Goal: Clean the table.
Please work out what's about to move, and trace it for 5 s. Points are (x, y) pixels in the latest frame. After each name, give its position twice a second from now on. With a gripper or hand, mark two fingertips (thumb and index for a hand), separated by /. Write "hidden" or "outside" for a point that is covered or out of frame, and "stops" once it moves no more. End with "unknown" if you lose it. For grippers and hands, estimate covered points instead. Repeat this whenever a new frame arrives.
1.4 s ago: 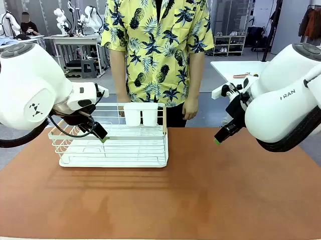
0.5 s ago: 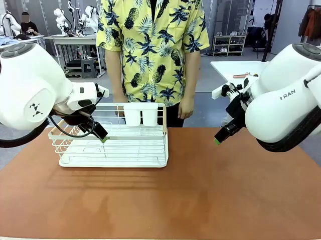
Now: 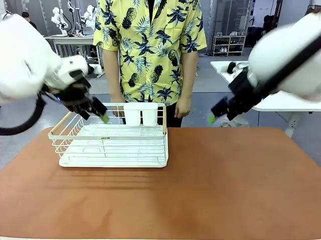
pink-handled lint roller: hidden hidden hidden (246, 76) (246, 76) (246, 76) (246, 76) (246, 76) (249, 72) (234, 67) (188, 72)
hand on the left: (123, 115)/(119, 118) (123, 115)/(120, 118) (123, 115)/(120, 118) (123, 115)/(120, 119) (120, 117)/(117, 121) (129, 113)/(126, 118) (153, 110)/(149, 115) (186, 107)/(181, 113) (194, 104)/(189, 109) (181, 98)/(178, 103) (167, 83)/(167, 87)
hand on the right: (176, 115)/(178, 119) (176, 115)/(178, 119) (176, 115)/(178, 119) (176, 116)/(179, 119) (174, 113)/(176, 116) (188, 100)/(190, 105) (214, 82)/(218, 85) (238, 71)/(245, 71) (244, 70)/(250, 72) (232, 64)/(237, 67) (190, 68)/(194, 71)
robot's left gripper: (105, 120)/(87, 116) (55, 75)/(50, 94) outside outside outside stops
robot's right gripper: (228, 118)/(211, 120) (254, 89)/(252, 69) (319, 95)/outside outside stops

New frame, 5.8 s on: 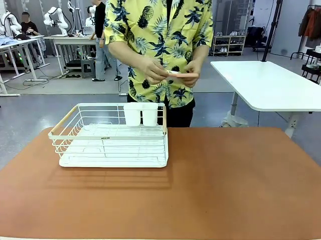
pink-handled lint roller: (180, 75) (195, 79) (228, 82) (241, 84) (238, 85) (235, 86) (234, 86) (234, 86) (234, 88) (235, 88) (236, 89)
hand on the left: (166, 72)/(168, 76) (168, 74)/(171, 82) (148, 97)/(146, 103) (142, 107)/(138, 113) (143, 108)/(140, 113) (133, 110)/(129, 116) (128, 112)/(125, 117) stops
hand on the right: (187, 71)/(180, 79) (199, 75)/(194, 83) (231, 77)/(225, 86) (243, 79)/(237, 88) (240, 79)/(234, 89) (237, 80)/(231, 90) (237, 80)/(231, 90) (236, 80)/(231, 90) (236, 82)/(231, 91) stops
robot's right gripper: outside outside outside outside outside outside outside (294, 93)/(284, 70) (268, 94)/(254, 73) (262, 95)/(249, 73) (259, 96)/(248, 72)

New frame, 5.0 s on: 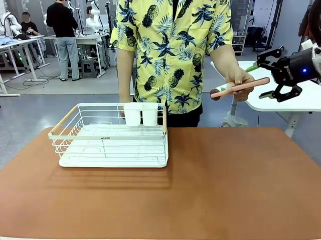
pink-handled lint roller: (236, 89) (237, 89) (240, 88) stops
white wire dish rack: (111, 136) (111, 136) (111, 136) (111, 136) (111, 136) (111, 136) (111, 136) (111, 136) (111, 135) (116, 124) (139, 100)
hand on the left: (129, 113)/(126, 119) (129, 113)/(126, 119) (129, 113)/(126, 119) (129, 113)/(126, 119) (129, 114)/(125, 119) (127, 117)/(124, 122) (109, 118)/(106, 123) (88, 120)/(83, 127) (76, 123)/(69, 133) (84, 110)/(75, 123) (106, 87)/(95, 100)
hand on the right: (238, 83)/(233, 92) (239, 83)/(234, 92) (242, 83)/(237, 92) (245, 82)/(240, 92) (233, 106)/(233, 111) (207, 116)/(208, 120) (191, 119)/(190, 123) (176, 121)/(178, 129) (163, 120)/(171, 135) (166, 112)/(174, 128) (186, 95)/(190, 108)
robot's right gripper: (259, 96)/(248, 72) (255, 95)/(246, 75) (252, 88)/(249, 80) stops

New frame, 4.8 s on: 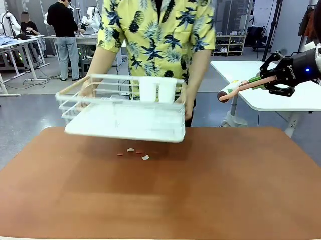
pink-handled lint roller: (243, 89) (243, 89) (243, 89) (238, 95) (229, 106) (225, 110) (221, 112) (205, 123) (193, 133) (189, 140) (185, 148)
white wire dish rack: (124, 109) (160, 86) (168, 86) (163, 85) (150, 80) (152, 80) (158, 81) stops
hand on the left: (93, 94)/(81, 108) (125, 77)/(116, 89) (130, 78)/(123, 89) (127, 78)/(119, 89) (116, 76)/(110, 87) (118, 74)/(112, 85) (125, 74)/(119, 86) stops
hand on the right: (177, 102)/(182, 118) (200, 86)/(202, 94) (203, 87)/(206, 94) (198, 85)/(202, 93) (183, 78)/(188, 88) (185, 76)/(189, 86) (192, 75)/(196, 86) stops
robot's right gripper: (253, 87)/(251, 82) (253, 87)/(251, 82) (253, 87)/(251, 82) (250, 94)/(246, 89) (235, 101)/(231, 97) (233, 103)/(229, 100) (233, 103)/(229, 100) (215, 114)/(211, 111) (202, 125)/(198, 122) (195, 135)/(192, 132) (192, 143)/(188, 140)

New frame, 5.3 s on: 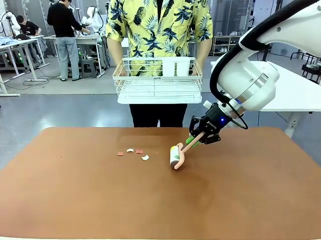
pink-handled lint roller: (183, 152) (179, 152) (175, 153) (165, 153) (127, 153) (105, 153) (113, 143) (142, 134) (174, 131) (200, 129) (198, 132)
robot's right gripper: (191, 146)/(187, 143) (191, 146)/(187, 143) (191, 146)/(187, 143) (177, 147)/(173, 144) (137, 147)/(134, 144) (110, 147)/(105, 144) (118, 139)/(114, 136) (162, 122)/(158, 119) (209, 121)/(204, 118) (208, 121)/(204, 119) (206, 121)/(201, 118)

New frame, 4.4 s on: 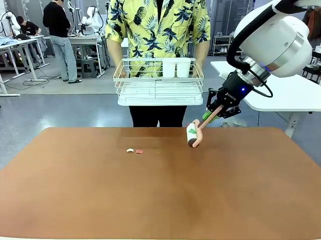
pink-handled lint roller: (200, 128) (198, 132) (197, 135) (195, 139) (172, 142) (149, 145) (126, 149) (137, 134) (149, 120) (204, 113) (254, 127)
robot's right gripper: (209, 121)/(204, 119) (207, 121)/(203, 118) (201, 126)/(197, 123) (203, 132)/(199, 130) (200, 139)/(196, 136) (168, 140)/(164, 137) (134, 141)/(129, 139) (123, 138)/(118, 136) (150, 110)/(146, 108) (204, 105)/(199, 104) (268, 116)/(263, 115)

